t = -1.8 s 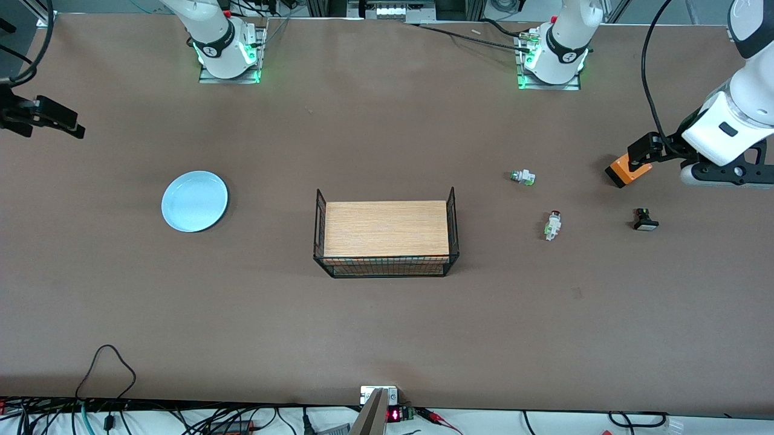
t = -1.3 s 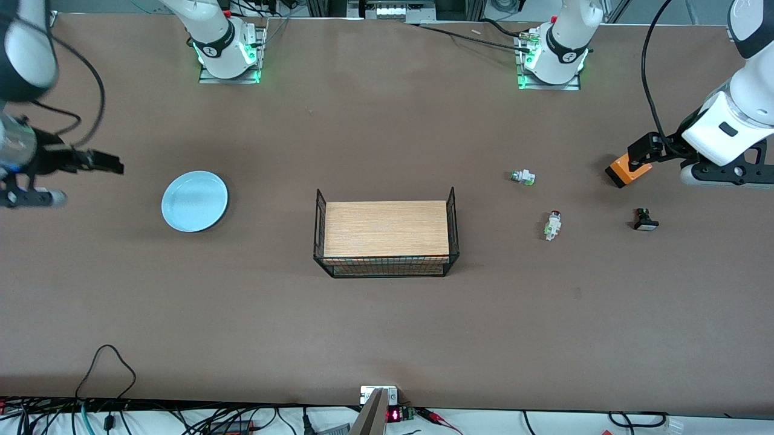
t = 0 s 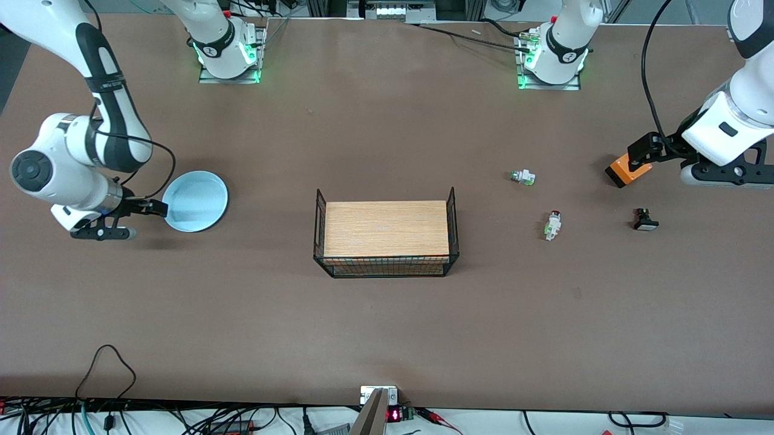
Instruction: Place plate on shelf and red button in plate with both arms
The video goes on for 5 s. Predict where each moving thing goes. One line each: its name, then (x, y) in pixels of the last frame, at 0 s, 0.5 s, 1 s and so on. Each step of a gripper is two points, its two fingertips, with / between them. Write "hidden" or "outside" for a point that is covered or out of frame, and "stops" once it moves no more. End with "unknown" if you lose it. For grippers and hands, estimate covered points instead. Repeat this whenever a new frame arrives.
light blue plate: (195, 201) (195, 201) (195, 201) (191, 199) (184, 196) (178, 184) (207, 171) (271, 169) (338, 177) (375, 201) (377, 213)
robot's right gripper: (129, 213)/(163, 214) (143, 207)/(174, 208) (158, 204)/(174, 205) (165, 203)/(167, 203) (152, 194)/(153, 194) (132, 181)/(133, 181) (164, 153)/(165, 153) (240, 133)/(241, 134) (314, 148)/(315, 149) (351, 169)/(351, 170) (354, 184)/(355, 185)

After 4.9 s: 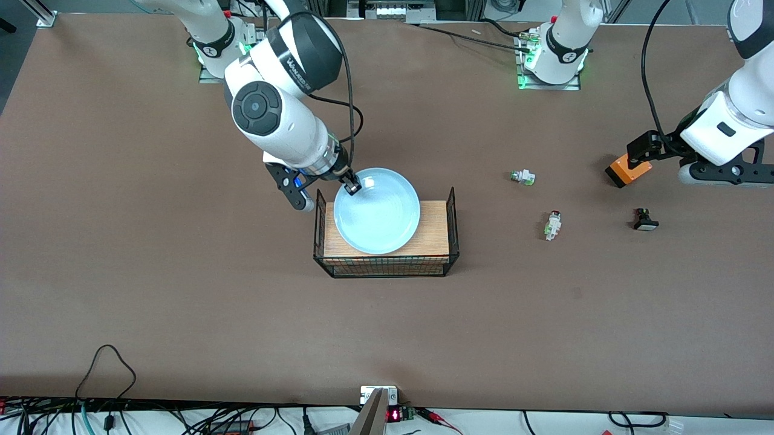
robot's left gripper: (631, 165)/(679, 167) (631, 165)/(679, 167) (631, 165)/(679, 167) (631, 165)/(679, 167) (630, 165)/(679, 167) (602, 176)/(645, 178) (559, 219)/(595, 223) (541, 227)/(573, 234) (543, 227)/(559, 231) (547, 227)/(559, 230) (499, 210)/(512, 216)
robot's right gripper: (353, 179)/(353, 180) (357, 190)/(358, 191) (353, 194)/(359, 203) (336, 178)/(358, 207) (245, 167)/(284, 185) (136, 185)/(184, 195) (54, 185)/(101, 190) (51, 170)/(96, 175) (54, 161)/(99, 163) stops

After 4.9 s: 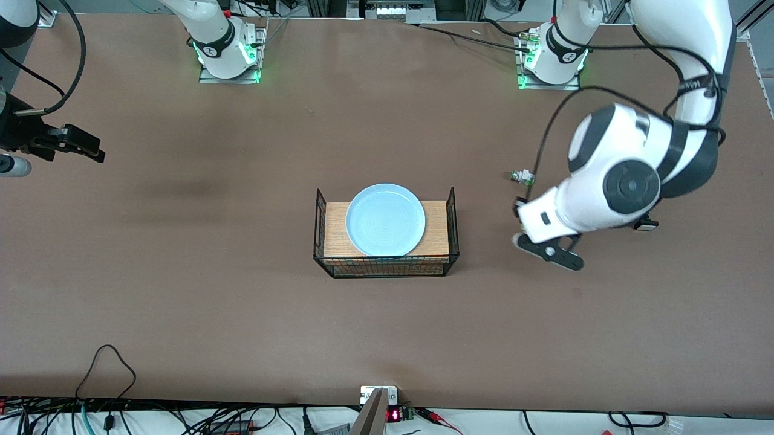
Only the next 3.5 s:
robot's left gripper: (524, 219)/(537, 225) (431, 193)/(444, 198) (391, 205)/(403, 209) (381, 207)/(400, 214) (390, 196)/(427, 208) (509, 177)/(556, 182) (589, 170)/(639, 175) (611, 165)/(660, 168)

